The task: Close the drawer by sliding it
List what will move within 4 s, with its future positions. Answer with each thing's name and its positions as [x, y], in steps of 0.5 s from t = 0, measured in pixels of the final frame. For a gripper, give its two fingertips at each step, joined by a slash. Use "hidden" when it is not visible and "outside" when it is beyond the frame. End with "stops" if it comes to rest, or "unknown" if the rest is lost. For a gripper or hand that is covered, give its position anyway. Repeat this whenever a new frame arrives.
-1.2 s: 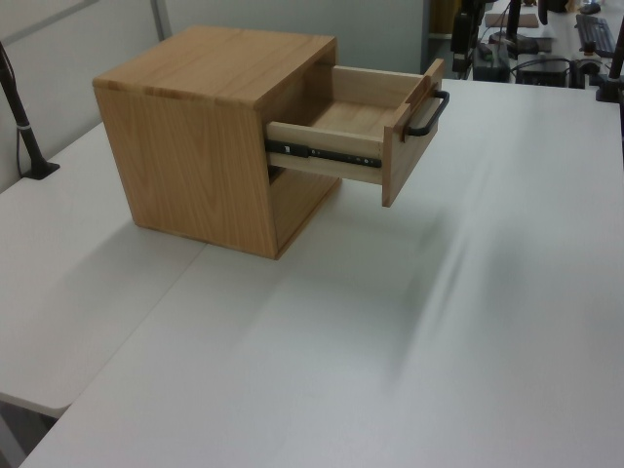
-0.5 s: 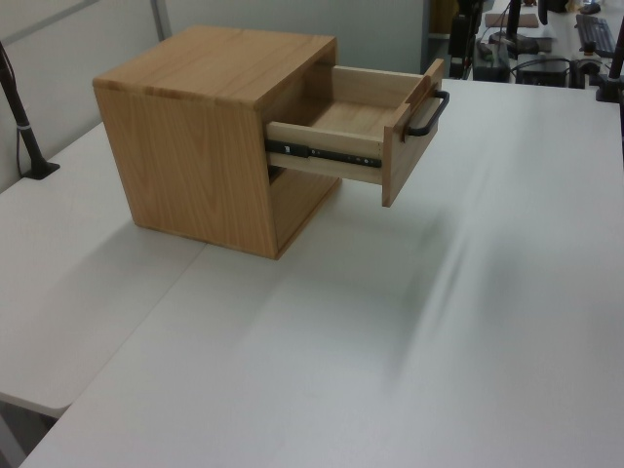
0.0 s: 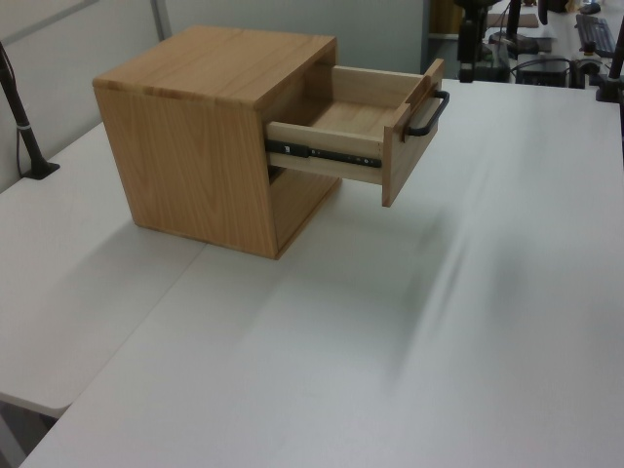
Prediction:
wooden drawer with black handle: [355, 125] [355, 125] [354, 125] [321, 119] [276, 112] [253, 108] stops
gripper: [474, 62]/[466, 82] [491, 101]/[487, 109] [456, 125]/[455, 127] [414, 120]/[412, 121] [362, 113]/[359, 114] [334, 106]/[331, 107] [341, 111]/[337, 112] [415, 112]/[411, 114] [477, 80]/[473, 84]

